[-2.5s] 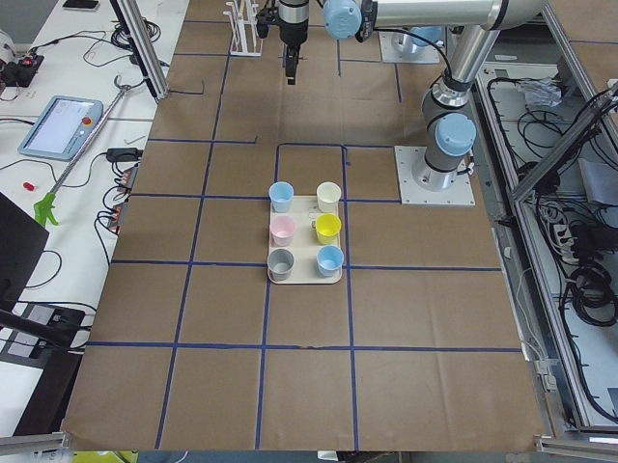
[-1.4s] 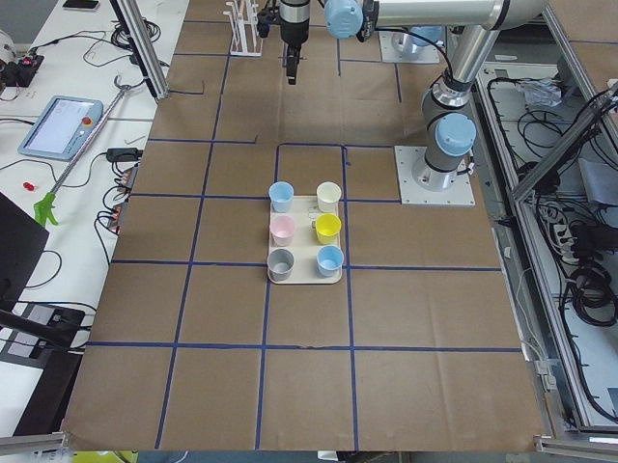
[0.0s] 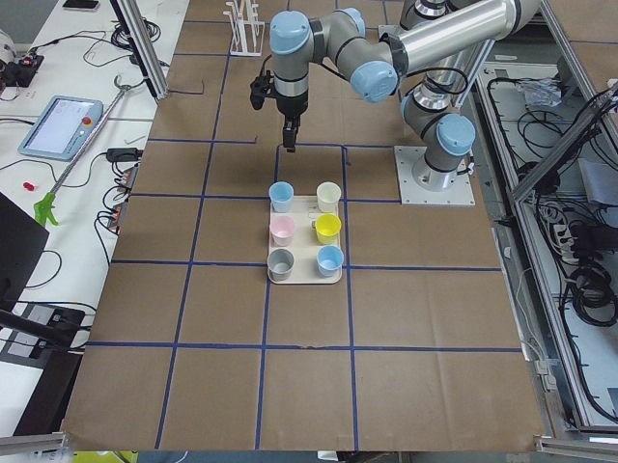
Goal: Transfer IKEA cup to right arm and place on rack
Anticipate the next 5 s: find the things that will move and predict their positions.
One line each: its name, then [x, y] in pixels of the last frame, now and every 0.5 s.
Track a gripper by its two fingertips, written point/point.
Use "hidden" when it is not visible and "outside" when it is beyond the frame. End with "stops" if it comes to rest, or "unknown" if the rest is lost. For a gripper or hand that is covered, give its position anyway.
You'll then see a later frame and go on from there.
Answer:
light blue cup: [281, 197] [281, 197] [281, 197] [281, 197] [281, 198] [281, 197] [280, 195] [271, 162] [261, 122] [251, 82] [246, 48]
robot's left gripper: [292, 151]/[296, 127] [289, 173]/[292, 149] [283, 190]/[287, 168] [280, 196]/[284, 175] [282, 199]/[286, 178] [282, 195]/[284, 182] [282, 184]/[282, 183] [274, 150]/[274, 150] [270, 108]/[271, 107] [260, 69]/[260, 69] [250, 33]/[250, 33]
robot's right gripper: outside outside outside outside [285, 1]/outside [275, 1]/outside outside [275, 1]/[282, 13] outside/[283, 10] outside/[286, 8] outside/[288, 12]

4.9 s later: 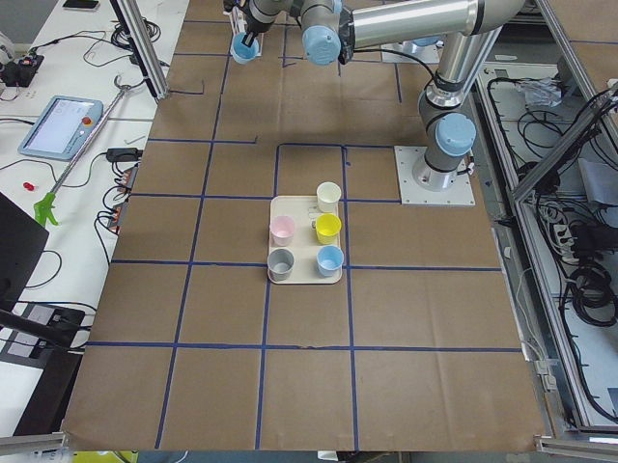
light blue cup: [243, 48] [257, 44] [270, 39] [280, 36] stops
robot's left gripper: [249, 38]/[250, 38] [265, 25]/[265, 25] [284, 29]/[284, 29] [291, 33]/[292, 33] [295, 30]/[296, 30] [296, 30]/[296, 29] [296, 30]/[297, 29] [296, 30]/[297, 29] [296, 30]/[297, 29] [296, 30]/[296, 29] [288, 33]/[302, 24]
robot's right gripper: outside/[288, 12] outside/[290, 14] outside/[294, 22] [281, 2]/[293, 25] [283, 12]/[296, 34] [281, 16]/[296, 36] [277, 21]/[291, 41] [275, 24]/[290, 43] stops

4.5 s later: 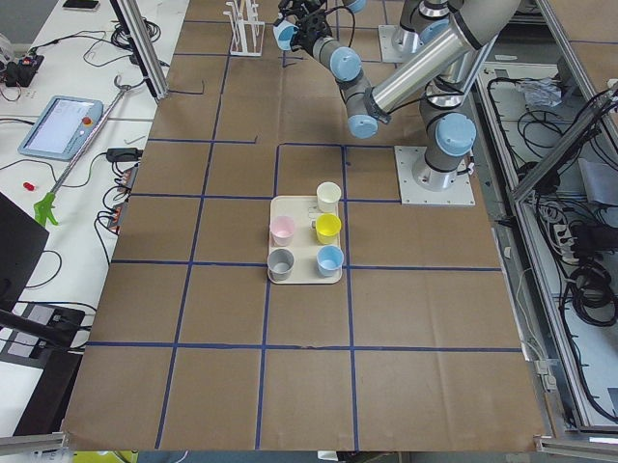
light blue cup: [285, 34] [281, 33] [277, 32] [261, 20] [246, 7] hidden hidden hidden [227, 1] [228, 2] [228, 12]
robot's left gripper: [296, 30]/[296, 29] [289, 33]/[301, 24] [279, 43]/[299, 26] [262, 66]/[278, 45] [253, 89]/[259, 65] [282, 90]/[282, 69] [299, 85]/[297, 66] [297, 85]/[297, 66] [303, 91]/[304, 71] [325, 129]/[327, 107] [335, 162]/[337, 139]
robot's right gripper: [276, 28]/[287, 42] [276, 28]/[287, 42] [270, 27]/[281, 41] [251, 12]/[260, 26] outside outside outside outside outside outside [220, 2]/outside

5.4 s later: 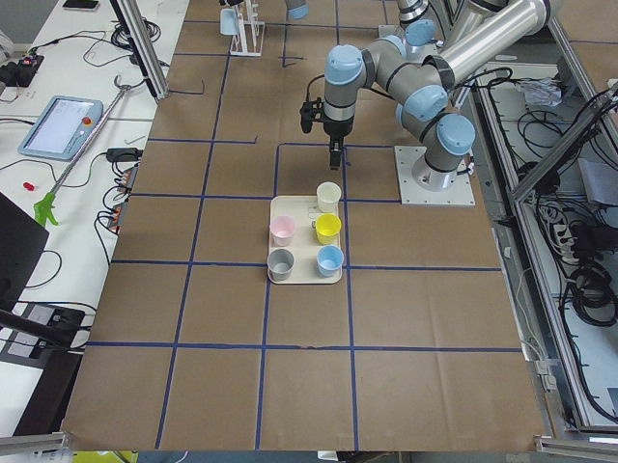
cream cup: [328, 197] [328, 197] [328, 197] [328, 197] [328, 198] [318, 188] [291, 158] [270, 114] [250, 70] [242, 41] [251, 38]
robot's left gripper: [334, 169]/[335, 146] [332, 185]/[333, 163] [331, 196]/[332, 175] [331, 198]/[332, 177] [331, 195]/[331, 185] [323, 188]/[323, 187] [296, 150]/[296, 150] [265, 99]/[266, 98] [253, 57]/[253, 56] [244, 28]/[245, 28] [259, 30]/[259, 29]
robot's right gripper: [220, 2]/outside outside outside outside outside outside outside outside/[262, 4] outside/[265, 10] outside/[265, 12] outside/[265, 16]

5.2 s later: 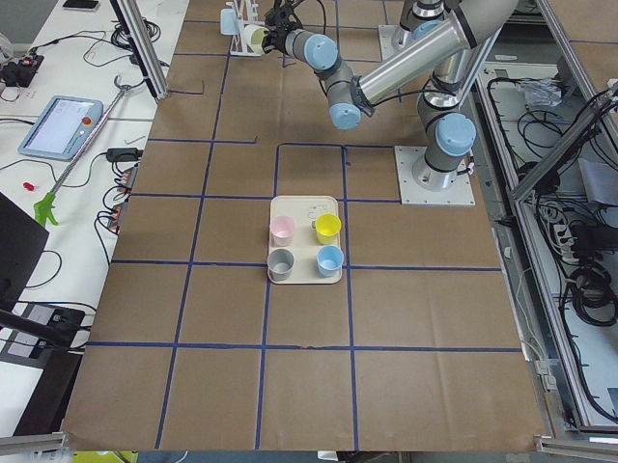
cream cup: [255, 37] [259, 37] [262, 37] [266, 37] [266, 37] [266, 37] [266, 37] [266, 37] [264, 34] [253, 22] [242, 10]
robot's left gripper: [267, 34]/[267, 33] [275, 35]/[276, 35] [277, 34]/[278, 33] [277, 34]/[278, 33] [277, 34]/[277, 33] [277, 34]/[277, 33] [276, 33]/[277, 33] [274, 34]/[277, 32] [268, 38]/[280, 30] [257, 51]/[278, 34] [239, 78]/[253, 54]
robot's right gripper: outside/[265, 17] [255, 6]/[270, 28] [260, 15]/[276, 36] [260, 18]/[277, 38] [258, 20]/[275, 40] [254, 27]/[271, 46] [254, 30]/[270, 48] [255, 33]/[267, 47] [254, 32]/[267, 46] [247, 28]/[260, 42] [229, 4]/[240, 19]

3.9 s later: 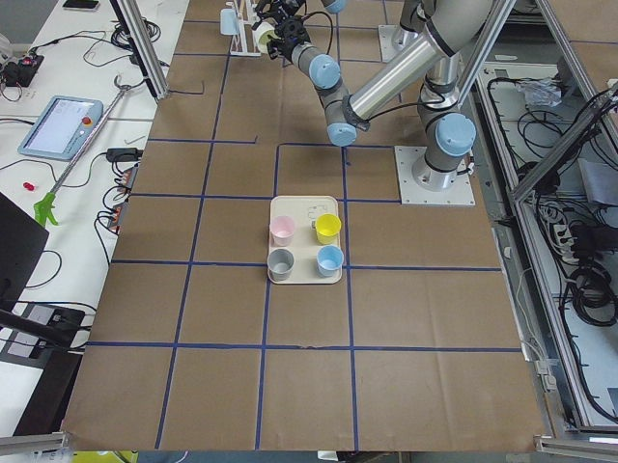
cream cup: [266, 37] [255, 24] [244, 12] [235, 1] hidden hidden hidden hidden hidden [233, 3] [233, 3]
robot's left gripper: [270, 36]/[279, 31] [260, 47]/[281, 31] [244, 72]/[260, 49] [225, 91]/[230, 64] [253, 93]/[253, 70] [277, 91]/[277, 71] [277, 88]/[279, 68] stops
robot's right gripper: [254, 32]/[267, 46] [250, 29]/[262, 44] [232, 10]/[243, 25] outside outside outside outside outside outside outside outside

